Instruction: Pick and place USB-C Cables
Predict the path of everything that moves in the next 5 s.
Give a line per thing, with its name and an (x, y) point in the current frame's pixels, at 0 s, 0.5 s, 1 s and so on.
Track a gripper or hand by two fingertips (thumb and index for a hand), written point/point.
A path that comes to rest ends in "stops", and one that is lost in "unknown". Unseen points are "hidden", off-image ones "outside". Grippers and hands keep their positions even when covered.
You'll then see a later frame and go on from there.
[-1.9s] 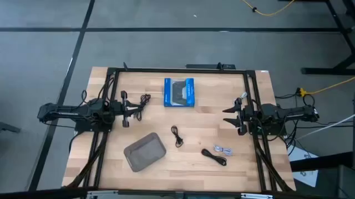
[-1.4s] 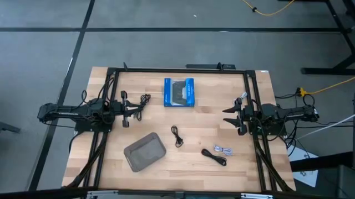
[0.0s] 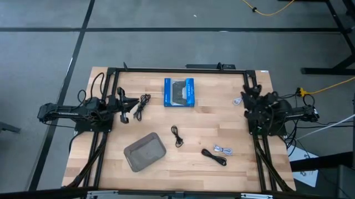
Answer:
robot's right gripper: (243, 92)/(244, 86) (251, 84)/(254, 78) (229, 75)/(236, 72) (235, 93)/(242, 91) (240, 95)/(247, 93) (237, 97)/(243, 95) (241, 101)/(247, 100) (240, 101)/(247, 100) (238, 102)/(244, 100) (238, 98)/(245, 98) (238, 102)/(244, 103)

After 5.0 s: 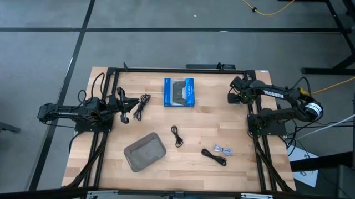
white coiled cable: (240, 99) hidden hidden hidden (225, 93) (207, 88) (198, 88) (193, 92) (173, 108) (154, 125) (150, 134)
robot's right gripper: (238, 102)/(244, 103) (233, 104)/(239, 104) (230, 107)/(236, 107) (233, 107)/(233, 107) (226, 103)/(226, 103) (207, 94)/(207, 94) (196, 91)/(196, 91) (193, 95)/(193, 95) (168, 107)/(168, 107) (153, 126)/(153, 126) (152, 142)/(152, 142)

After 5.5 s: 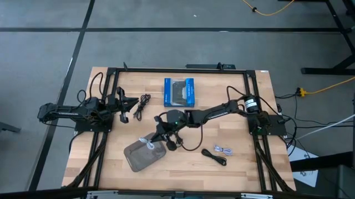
white coiled cable: (147, 143) (148, 154) stops
robot's left gripper: (139, 99)/(139, 100) (139, 99)/(139, 100) (139, 99)/(139, 100) (138, 98)/(139, 99) (138, 98)/(139, 99) (138, 98)/(139, 99) (139, 99)/(139, 100) (139, 99)/(139, 100) (141, 116)/(141, 118) (143, 121)/(143, 122) (142, 119)/(142, 119)
robot's right gripper: (150, 142)/(150, 142) (152, 145)/(151, 142) (153, 136)/(152, 134) (176, 127)/(176, 125) (203, 129)/(203, 126) (214, 128)/(215, 125) (226, 140)/(227, 138) (218, 151)/(219, 149) (215, 152)/(216, 150) (217, 154)/(218, 152) (218, 154)/(219, 152)

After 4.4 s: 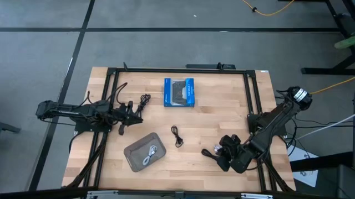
white coiled cable: (150, 155) (150, 155) (150, 155) (150, 155) (150, 155) (150, 155) (150, 155) (150, 155) (150, 156) (150, 156) (158, 153)
pale lavender coiled cable: (223, 150) (223, 150) (223, 150) hidden hidden hidden (174, 131) (153, 142) (151, 148) (149, 155) (157, 155)
gray plastic tray: (145, 152) (145, 152) (145, 152) (145, 152) (145, 152) (145, 152) (145, 152) (145, 152) (145, 152) (145, 152) (155, 149)
robot's right gripper: (216, 154)/(218, 152) (217, 155)/(219, 153) (218, 153)/(220, 150) (221, 151)/(222, 149) (217, 146)/(218, 145) (203, 133)/(204, 133) (168, 133)/(168, 132) (148, 146)/(148, 145) (147, 151)/(147, 149) (150, 153)/(149, 148) (162, 155)/(163, 152)

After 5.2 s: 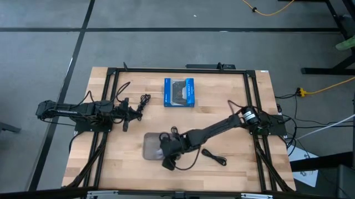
white coiled cable: (164, 150) (169, 149) (168, 150) (165, 151) (162, 153) (159, 154) (158, 154) (158, 154) (157, 155) stops
pale lavender coiled cable: (163, 153) (167, 151) (167, 151) (164, 153) (161, 155) (158, 156) (156, 157) stops
gray plastic tray: (161, 146) (162, 146) (160, 147) (157, 149) (153, 152) (149, 153) (148, 154) (148, 154) (147, 154) stops
human hand on the right: outside outside outside outside (75, 34)/(72, 41) (120, 41)/(116, 48) (163, 32)/(158, 39) (220, 15)/(215, 21) outside outside outside
robot's right gripper: (164, 154)/(165, 151) (171, 137)/(173, 134) (188, 135)/(190, 132) (172, 135)/(174, 132) (171, 134)/(173, 131) (170, 150)/(172, 147) (167, 154)/(169, 151) (171, 159)/(173, 157) (164, 162)/(166, 160) (174, 157)/(176, 154) (185, 128)/(187, 125)

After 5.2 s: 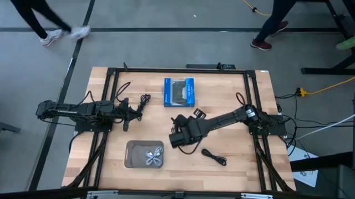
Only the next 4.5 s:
small black coiled cable: (179, 137) (179, 137) (179, 137) (179, 137) (179, 137) (177, 138) hidden hidden hidden (145, 146)
robot's right gripper: (187, 124)/(189, 121) (194, 125)/(196, 122) (193, 113)/(196, 111) (179, 127)/(181, 125) (177, 134)/(179, 132) (177, 142)/(179, 140) (181, 139)/(184, 137) (190, 132)/(192, 130) (188, 129)/(189, 129) (161, 136)/(161, 136)

